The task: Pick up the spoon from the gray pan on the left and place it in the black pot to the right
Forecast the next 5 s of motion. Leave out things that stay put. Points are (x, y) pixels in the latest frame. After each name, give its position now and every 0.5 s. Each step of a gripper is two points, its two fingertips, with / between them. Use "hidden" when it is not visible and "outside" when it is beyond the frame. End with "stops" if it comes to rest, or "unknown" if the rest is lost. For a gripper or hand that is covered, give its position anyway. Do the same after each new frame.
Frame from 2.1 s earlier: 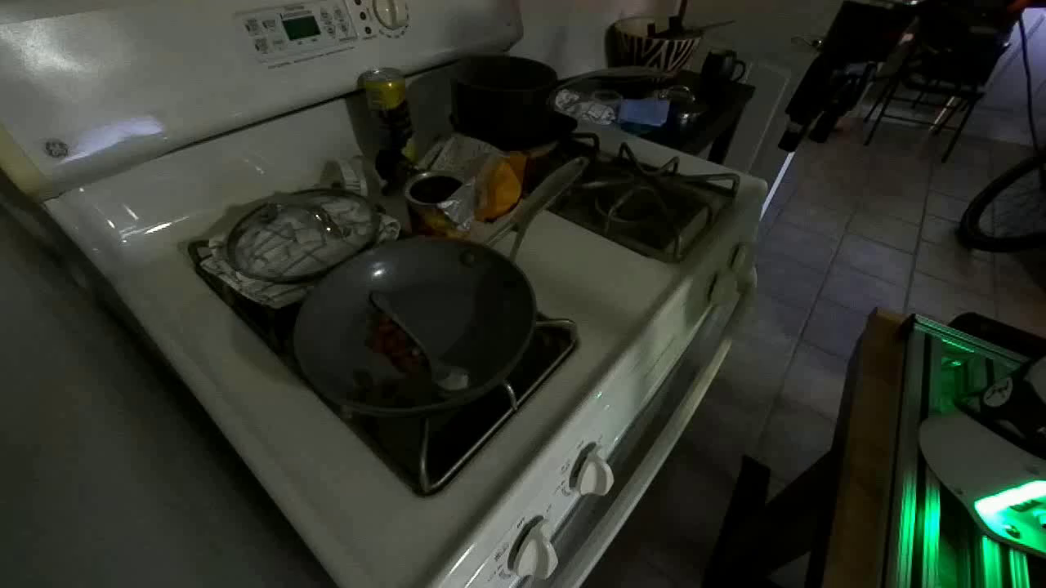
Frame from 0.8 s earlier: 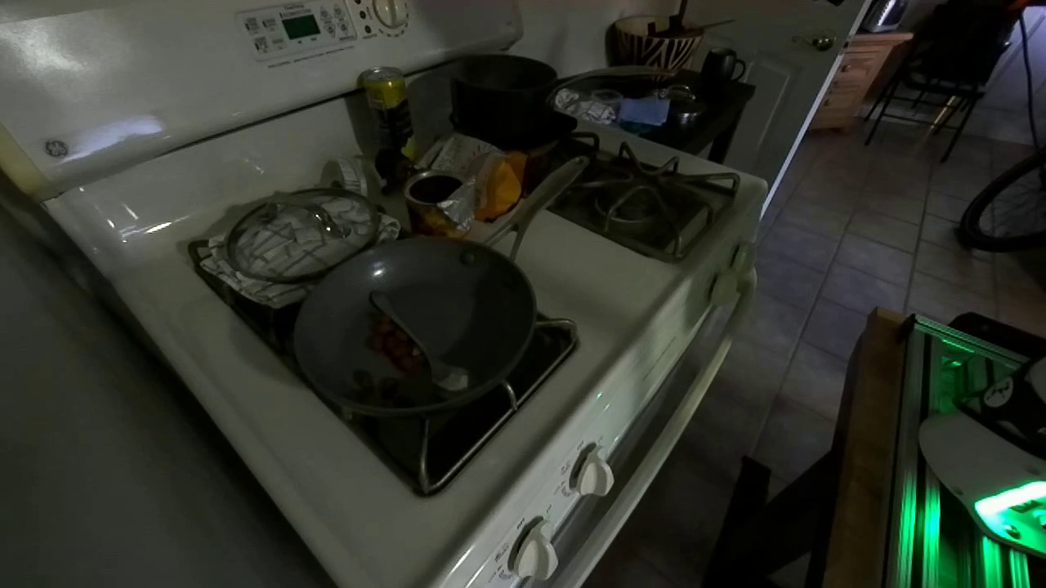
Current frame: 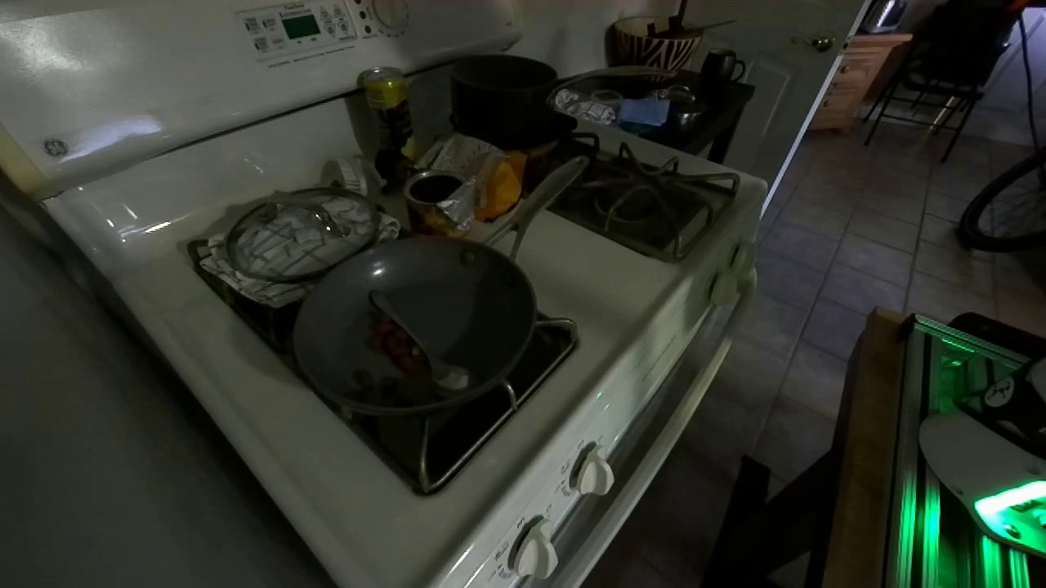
gripper: outside outside outside (776, 27)/(717, 66) (764, 119)/(678, 179) (765, 110)/(679, 168) (675, 128)/(599, 173) (599, 224)/(524, 266) (567, 239)/(488, 276) (484, 273)/(404, 296) (445, 313)/(384, 337)

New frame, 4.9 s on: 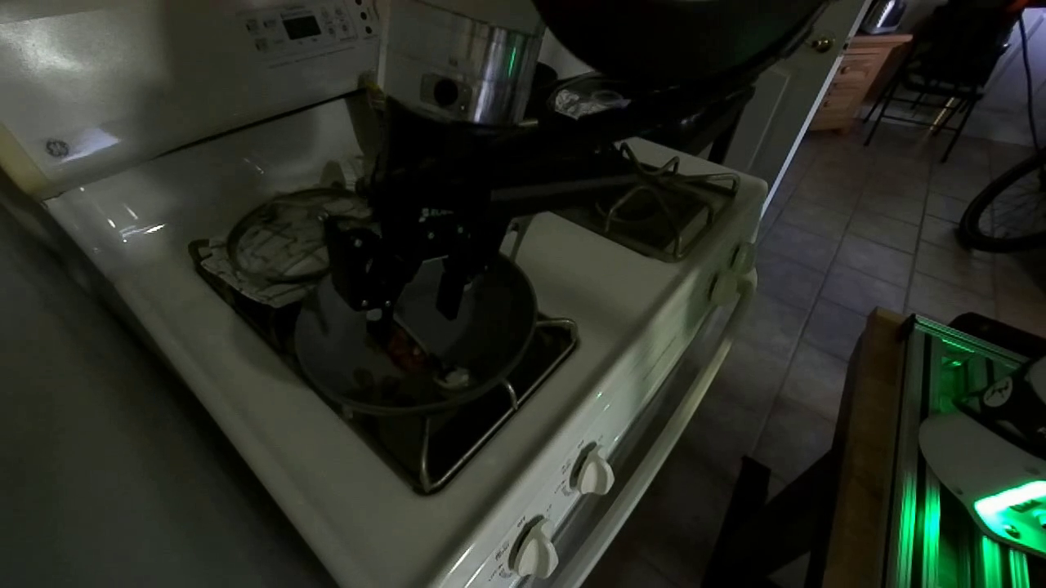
metal spoon: (422, 346) (422, 346) (424, 343) (427, 339) (430, 335) (421, 275) (431, 236) (464, 164) (505, 54) (511, 16) (518, 13)
gripper: (445, 311)/(385, 334) (438, 323)/(397, 343) (432, 344)/(402, 361) (423, 348)/(414, 354) (423, 328)/(415, 333) (416, 285)/(407, 289) (425, 244)/(416, 249) (461, 177)/(451, 181) (488, 69)/(479, 70) (513, 18)/(505, 18) (511, 19)/(503, 19)

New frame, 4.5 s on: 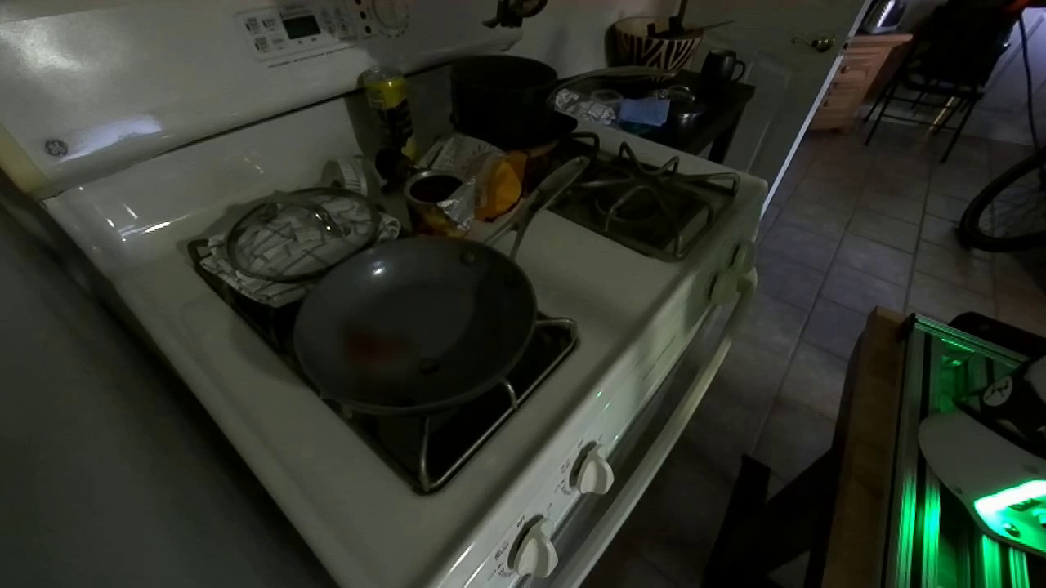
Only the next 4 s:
metal spoon: (512, 13) (519, 12) (526, 12) (532, 13) (522, 29) (511, 46) (503, 59) hidden hidden
gripper: (513, 20)/(505, 20) (512, 17)/(504, 17) (540, 5)/(533, 5) (538, 17)/(531, 18) (535, 16)/(529, 16) (522, 20)/(516, 21) (508, 57)/(502, 58) (512, 77)/(506, 79) (521, 87)/(505, 93)

